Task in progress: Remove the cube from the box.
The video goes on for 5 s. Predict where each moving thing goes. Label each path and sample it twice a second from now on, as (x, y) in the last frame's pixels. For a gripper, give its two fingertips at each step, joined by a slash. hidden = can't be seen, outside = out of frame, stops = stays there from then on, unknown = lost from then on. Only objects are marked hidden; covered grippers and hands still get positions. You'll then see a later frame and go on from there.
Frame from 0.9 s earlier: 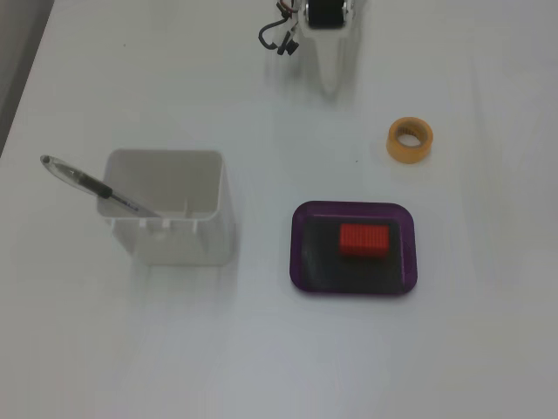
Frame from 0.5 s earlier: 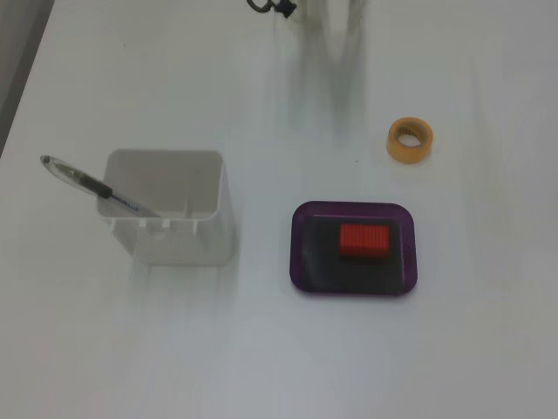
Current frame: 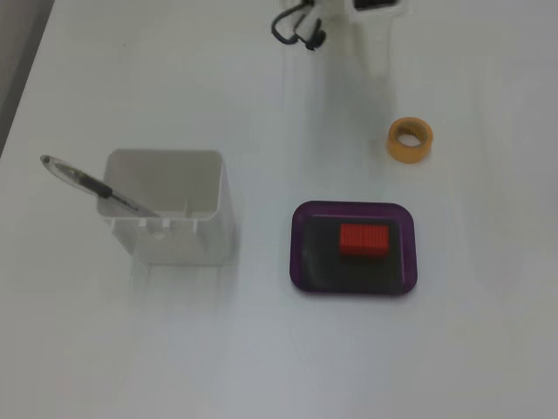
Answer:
red cube: (364, 240) (364, 240) (366, 236) (368, 232) (373, 188) (361, 117) (333, 108) (326, 112) (319, 116) (317, 126) (317, 126)
gripper: (366, 88)/(375, 100) (382, 177)/(388, 199) (356, 223)/(358, 246) (354, 225)/(355, 239) (365, 207)/(366, 213) (353, 114)/(354, 120) (310, 108)/(309, 113) (310, 114)/(309, 119) (309, 114)/(309, 122) (307, 105)/(307, 112) (308, 48)/(308, 49)

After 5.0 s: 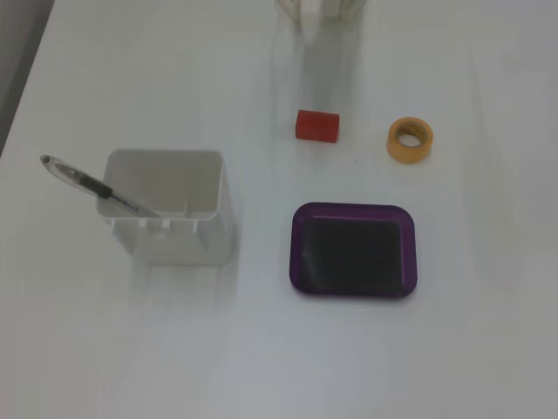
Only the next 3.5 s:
gripper: (308, 48)/(308, 49) (312, 86)/(312, 89) stops

